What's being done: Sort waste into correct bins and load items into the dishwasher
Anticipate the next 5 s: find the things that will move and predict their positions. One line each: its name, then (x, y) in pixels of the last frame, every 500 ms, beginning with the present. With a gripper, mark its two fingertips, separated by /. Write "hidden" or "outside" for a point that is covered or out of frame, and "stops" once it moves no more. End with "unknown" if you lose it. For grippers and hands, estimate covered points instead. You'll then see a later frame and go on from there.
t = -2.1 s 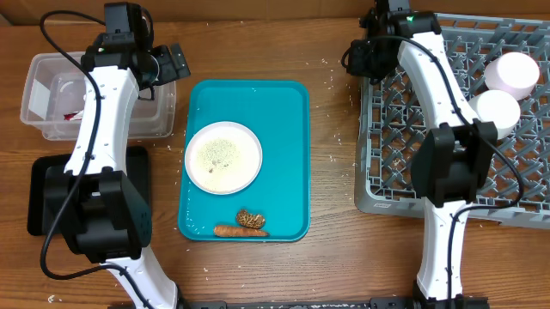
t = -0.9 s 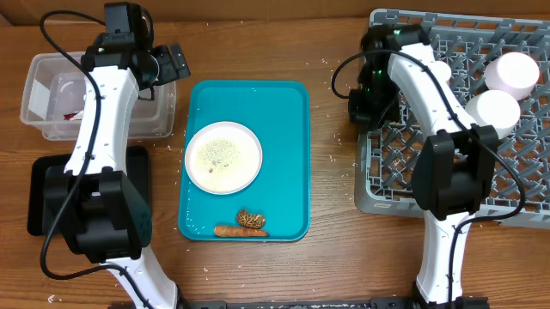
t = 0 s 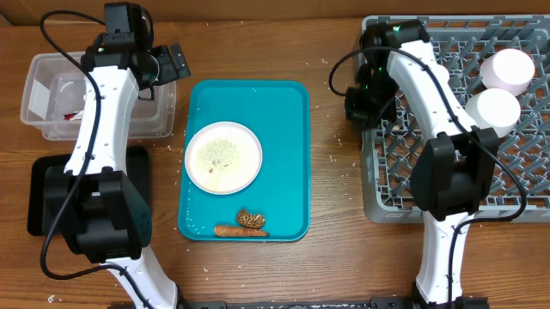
robot's left gripper: (144, 80)/(182, 66) (144, 80)/(182, 66) (144, 80)/(182, 66) (142, 70)/(181, 55) (201, 93)/(232, 77) (258, 135)/(299, 136) (248, 157)/(278, 156) (252, 160)/(275, 159) (256, 156)/(274, 155) (257, 158)/(268, 157) (259, 153)/(259, 153)
robot's right gripper: (352, 132)/(353, 132) (282, 102)/(318, 107) (260, 101)/(298, 103) (328, 58)/(367, 73) (371, 49)/(411, 66) stops

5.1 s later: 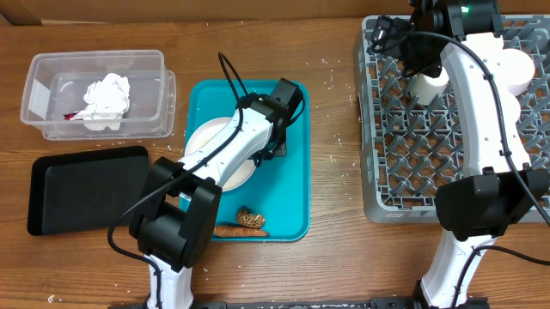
white plate: (222, 154) (215, 149) (200, 142) (156, 149) (119, 156) (115, 161) (111, 166) (109, 166) (107, 166) (106, 162) (104, 158)
pile of white rice: (219, 156) (212, 151) (198, 143) (155, 152) (119, 162) (114, 173) (109, 183) (106, 187) (103, 189) stops
robot's left gripper: (258, 151)/(259, 151) (252, 146)/(252, 146) (240, 139)/(240, 139) (180, 128)/(180, 128) (146, 127)/(146, 127) (126, 132)/(126, 131) (125, 131)/(125, 131) (115, 129)/(116, 129) (107, 127)/(107, 127) (89, 129)/(89, 129) (89, 125)/(89, 125)

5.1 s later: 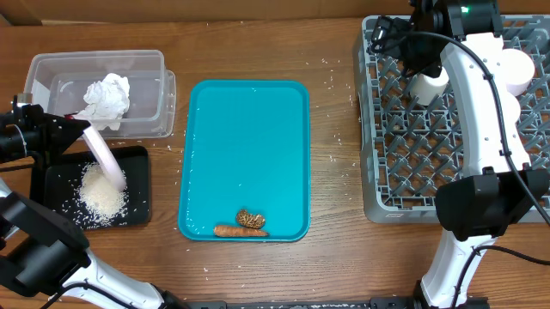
white plate: (104, 157) (102, 156) (105, 164) (149, 152) (210, 129) (242, 124) (245, 133) stops
robot's left gripper: (90, 124)/(90, 123) (86, 122)/(86, 122) (89, 133)/(89, 133) (132, 124)/(132, 123) (232, 107)/(232, 107) (289, 116)/(289, 116) (268, 127)/(298, 128) (246, 137)/(279, 137) (230, 163)/(265, 164) (239, 213)/(273, 213) (230, 211)/(269, 213)

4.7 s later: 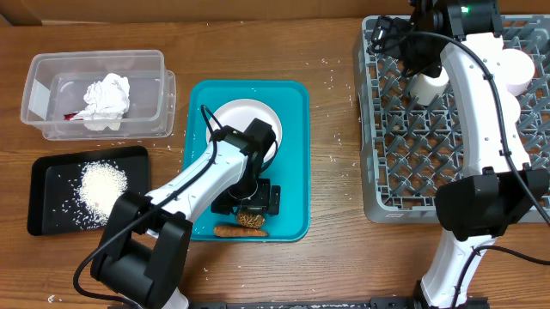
brown food scrap: (250, 219) (250, 219) (250, 219) (250, 220) (250, 221) hidden hidden (104, 194) hidden hidden (104, 194)
robot's left gripper: (230, 213)/(271, 214) (230, 215)/(267, 217) (237, 217)/(271, 225) (239, 219)/(266, 225) (232, 221)/(258, 223) (181, 185)/(206, 178) (109, 198)/(130, 177) (82, 194)/(99, 167) (111, 185)/(127, 161) (195, 191)/(217, 176) (228, 213)/(250, 199)

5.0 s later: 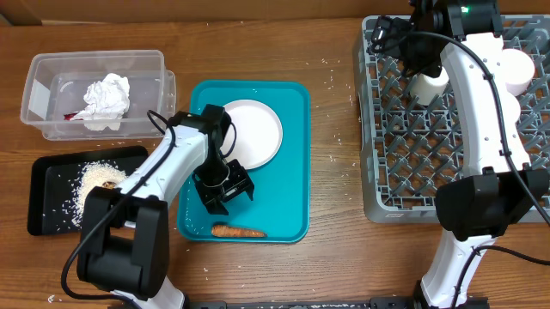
carrot: (237, 232) (237, 232) (237, 232) (237, 232) (237, 231) (240, 225) (243, 220) (243, 220) (244, 218) (204, 195) (164, 185)
robot's left gripper: (228, 213)/(250, 199) (205, 233)/(228, 208) (224, 225)/(238, 200) (228, 237)/(241, 212) (227, 238)/(240, 213) (225, 227)/(236, 203) (225, 222)/(236, 201) (234, 223)/(242, 208) (237, 219)/(241, 213) (195, 196)/(198, 189) (107, 189)/(108, 179)

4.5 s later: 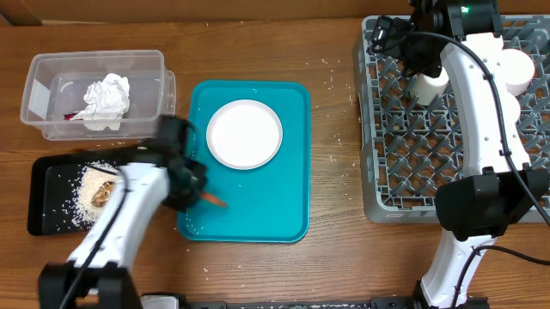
white plate: (244, 134) (244, 134) (244, 134) (244, 134) (244, 134) (244, 134) (244, 134) (245, 132) (248, 128) (251, 124) (337, 50)
carrot: (204, 195) (164, 185) (125, 175) (109, 171) stops
robot's left gripper: (195, 196)/(198, 189) (107, 189)/(108, 179) (102, 179)/(105, 166) (113, 182)/(118, 166) (71, 170)/(87, 124) (67, 183)/(83, 138) (86, 186)/(102, 145) stops
robot's right gripper: (370, 48)/(411, 65) (370, 48)/(411, 65) (370, 48)/(411, 65) (370, 48)/(411, 65) (370, 48)/(411, 65) (369, 45)/(410, 63) (318, 48)/(351, 67) (247, 123)/(285, 123) (265, 133)/(289, 135) (282, 133)/(282, 133) (387, 62)/(387, 62)

